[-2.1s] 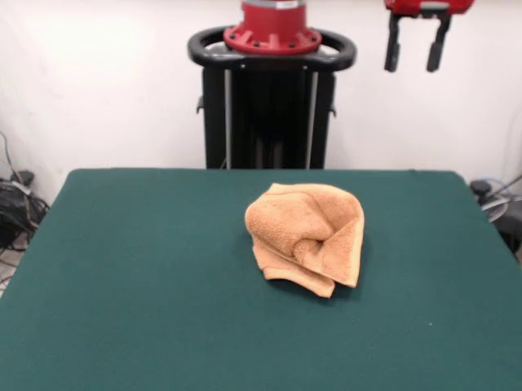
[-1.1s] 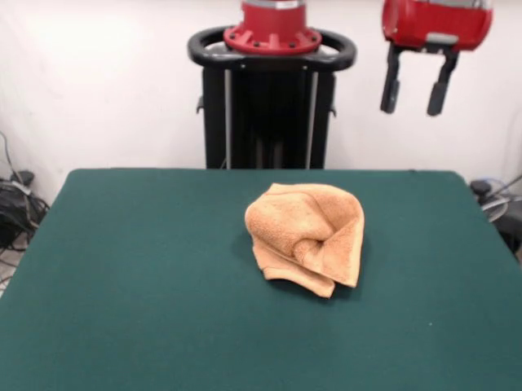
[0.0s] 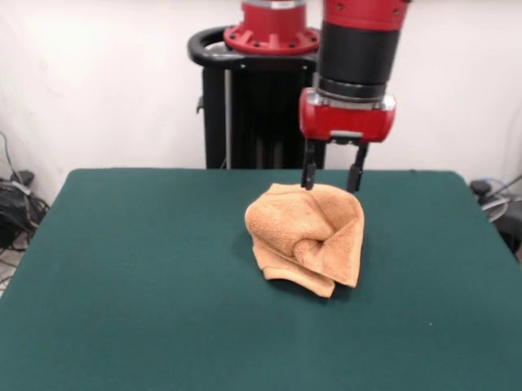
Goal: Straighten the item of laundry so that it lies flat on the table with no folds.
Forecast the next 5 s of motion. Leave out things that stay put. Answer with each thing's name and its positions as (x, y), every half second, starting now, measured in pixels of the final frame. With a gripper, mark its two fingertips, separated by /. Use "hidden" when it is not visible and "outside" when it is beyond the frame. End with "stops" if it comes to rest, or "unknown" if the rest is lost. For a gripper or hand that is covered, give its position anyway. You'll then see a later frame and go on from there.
gripper: (348, 187)/(318, 186) (350, 201)/(319, 202) (381, 217)/(350, 219) (392, 226)/(361, 229) (409, 230)/(380, 233) (404, 226)/(377, 228) (380, 227)/(353, 226) (388, 227)/(361, 226) (415, 236)/(388, 234) (411, 248)/(385, 245) (390, 262)/(363, 256)

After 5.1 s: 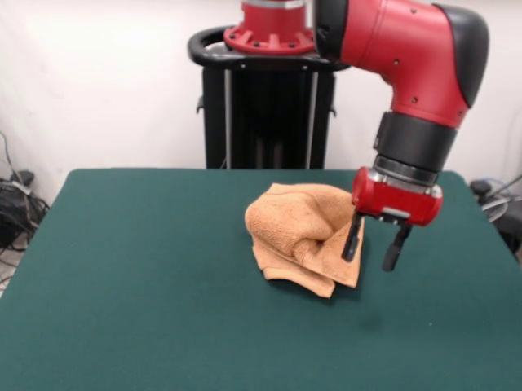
gripper: (385, 266)/(357, 260) (358, 274)/(331, 267) (332, 279)/(305, 272) (348, 292)/(320, 286) (372, 294)/(343, 291) (390, 286)/(362, 283) (406, 282)/(377, 279) (399, 275)/(372, 272) (377, 267)/(352, 263) (365, 270)/(340, 266) (358, 278)/(333, 274)

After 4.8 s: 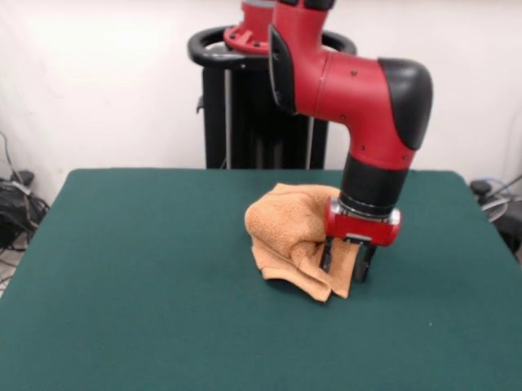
orange towel: (304, 239) (304, 239) (306, 238) (306, 238) (305, 239) (299, 239) (296, 240) (297, 241) (302, 246) (312, 253) (322, 260)
gripper: (357, 277)/(332, 272) (358, 278)/(333, 274) (360, 271)/(336, 267) (359, 256)/(336, 251) (355, 257)/(332, 252) (334, 263)/(310, 257) (334, 286)/(308, 281) (335, 287)/(309, 282) (346, 295)/(319, 291) (367, 299)/(338, 296) (394, 303)/(365, 302)

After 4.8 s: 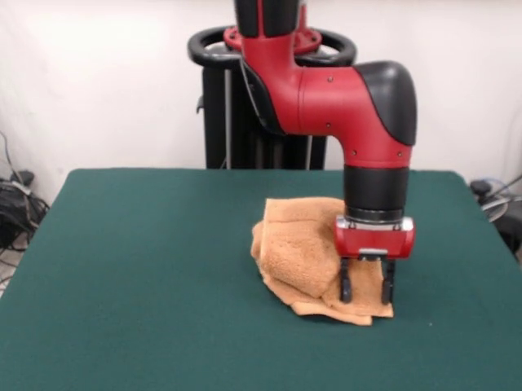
gripper: (384, 301)/(356, 300) (402, 302)/(373, 302) (431, 301)/(400, 302) (442, 295)/(412, 297) (425, 275)/(399, 274) (412, 274)/(386, 274) (395, 283)/(369, 281) (389, 287)/(364, 285) (389, 289)/(364, 286) (388, 289)/(363, 286) (371, 289)/(370, 289)

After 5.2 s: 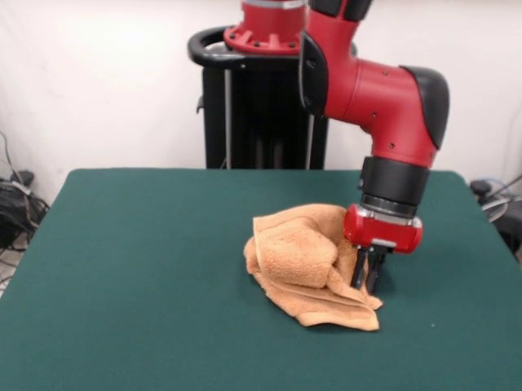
orange towel: (311, 266) (300, 268) (287, 272) (296, 276) (337, 293) (394, 314) (448, 324) (465, 319) (381, 275) (228, 240) (210, 209)
gripper: (365, 290)/(365, 290) (354, 295)/(354, 295) (330, 281)/(330, 281) (347, 254)/(347, 254) (404, 259)/(404, 259) (490, 257)/(490, 257) outside outside (379, 137)/(379, 137) (238, 90)/(238, 90) (215, 34)/(215, 34)

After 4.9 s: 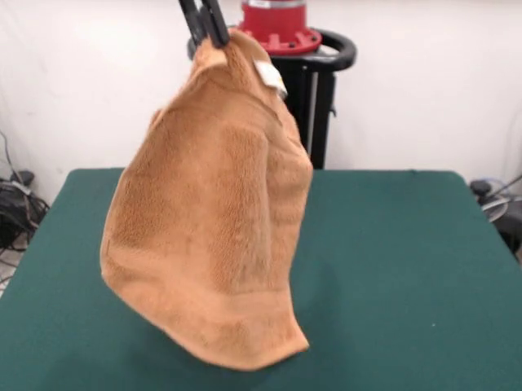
orange towel: (211, 212) (203, 200) (205, 214) (284, 230) (413, 242) (389, 273) (346, 302) (302, 325) (298, 336) (295, 345) (292, 353)
gripper: (215, 41)/(215, 41) (224, 14)/(224, 14) (236, 31)/(236, 31) (351, 36)/(351, 36) (484, 62)/(484, 62) (466, 113)/(466, 113) (325, 173)/(325, 173) (264, 208)/(264, 208) (269, 233)/(269, 233) (274, 271)/(274, 271) (258, 305)/(258, 305)

